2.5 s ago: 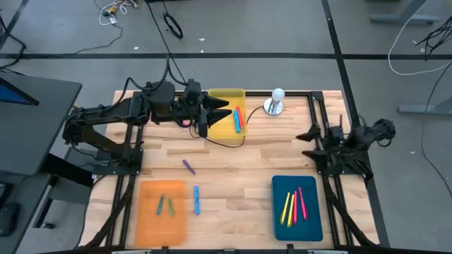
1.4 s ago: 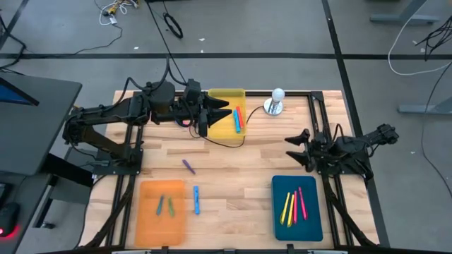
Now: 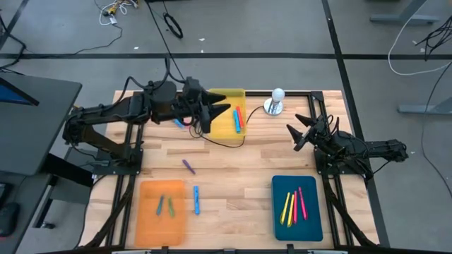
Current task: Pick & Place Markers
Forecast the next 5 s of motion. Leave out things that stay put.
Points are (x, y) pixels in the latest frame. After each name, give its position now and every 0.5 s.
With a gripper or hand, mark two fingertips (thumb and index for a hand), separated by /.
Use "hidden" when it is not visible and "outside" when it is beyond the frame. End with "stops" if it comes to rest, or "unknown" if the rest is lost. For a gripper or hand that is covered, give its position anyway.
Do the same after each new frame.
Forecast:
robot's left gripper: (226, 97)/(230, 105) (215, 101)/(219, 110) (216, 103)/(220, 113) (216, 103)/(220, 113) (216, 104)/(220, 113) (212, 111)/(216, 120) (188, 123)/(194, 130) (176, 126)/(184, 130) (175, 125)/(184, 128) (170, 118)/(179, 118) (165, 110)/(174, 108)
robot's right gripper: (287, 125)/(295, 115) (287, 125)/(295, 115) (287, 125)/(295, 115) (284, 130)/(291, 119) (282, 157)/(281, 141) stops

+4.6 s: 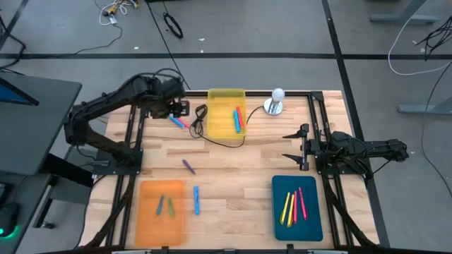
black handheld controller: hidden hidden hidden (154, 247) (168, 243) (168, 244) (167, 244) (164, 242) (161, 240) (156, 237) (155, 237)
human hand: outside outside (160, 252)/(153, 246) (152, 252)/(143, 246) (141, 253)/(129, 249) (143, 253)/(133, 249) (144, 253)/(133, 249) (139, 253)/(129, 249) (135, 253)/(123, 249) (126, 253)/(113, 250) (125, 253)/(112, 249)
robot's left gripper: (168, 116)/(178, 115) (166, 110)/(175, 108) (162, 109)/(171, 107) (159, 110)/(167, 107) (167, 110)/(174, 106) (172, 119)/(178, 114) stops

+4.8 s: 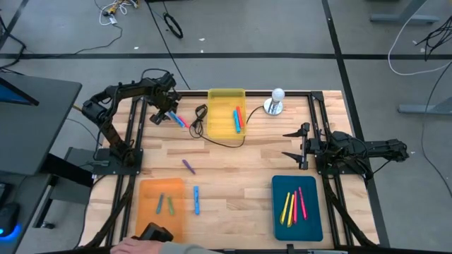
black handheld controller: (155, 236) (155, 237) (157, 237) (158, 238) (160, 238) (163, 242) (169, 241) (176, 239) (179, 237) stops
human hand: (124, 253)/(111, 249) (125, 253)/(113, 250) (127, 253)/(113, 250) (128, 253)/(114, 249) (130, 253)/(117, 249) (136, 253)/(124, 250) (141, 253)/(131, 249) (144, 252)/(137, 247) (143, 252)/(142, 244) stops
robot's left gripper: (170, 120)/(175, 114) (171, 120)/(176, 114) (170, 121)/(175, 115) (171, 118)/(177, 112) (171, 120)/(177, 114) (170, 124)/(177, 119) (175, 121)/(181, 117) (178, 120)/(185, 116) stops

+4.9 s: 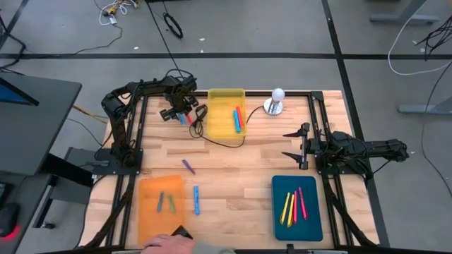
black handheld controller: (180, 238) (180, 238) (179, 237) (178, 237) (178, 238) (179, 240) (180, 241) (182, 242) (184, 241) (183, 243) (178, 248)
human hand: (143, 252)/(144, 245) (143, 252)/(144, 245) (142, 251)/(142, 243) (141, 251)/(142, 243) (143, 252)/(142, 244) (145, 253)/(142, 246) (147, 253)/(143, 248) (150, 253)/(147, 248) (150, 253)/(150, 246) (151, 253)/(148, 248) (154, 253)/(145, 250)

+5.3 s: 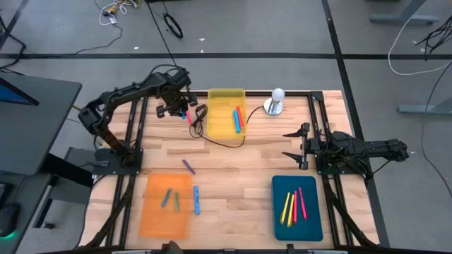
blue marker: (182, 111) (184, 111) (197, 107) (215, 102) (223, 106) (228, 113) (228, 115) (227, 117) (225, 118) (226, 118) hidden
black handheld controller: (172, 250) (177, 251) (197, 248) (221, 245) (233, 248) (240, 247) (240, 245) (240, 245) (240, 246) hidden hidden
human hand: outside outside outside (186, 248)/(195, 240) (196, 252)/(207, 246) (207, 252)/(210, 246) (206, 252)/(210, 245) (205, 252)/(210, 245) (205, 253)/(210, 246) outside outside
robot's left gripper: (183, 116)/(186, 115) (184, 118)/(187, 117) (199, 112)/(201, 111) (218, 107)/(221, 106) (225, 111)/(227, 111) (228, 120)/(231, 120) (228, 120)/(231, 120) (226, 122)/(236, 120) (225, 118)/(239, 116) (221, 121)/(236, 121) (215, 136)/(231, 138)

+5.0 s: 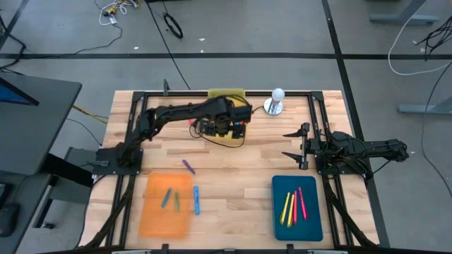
robot's left gripper: (215, 136)/(231, 138) (216, 147)/(232, 150) (215, 162)/(232, 165) (208, 181)/(226, 184) (202, 196)/(221, 198) (201, 196)/(219, 198) (195, 199)/(213, 199) (191, 202)/(208, 201) (191, 198)/(209, 198) (193, 200)/(210, 200) (193, 203)/(210, 203)

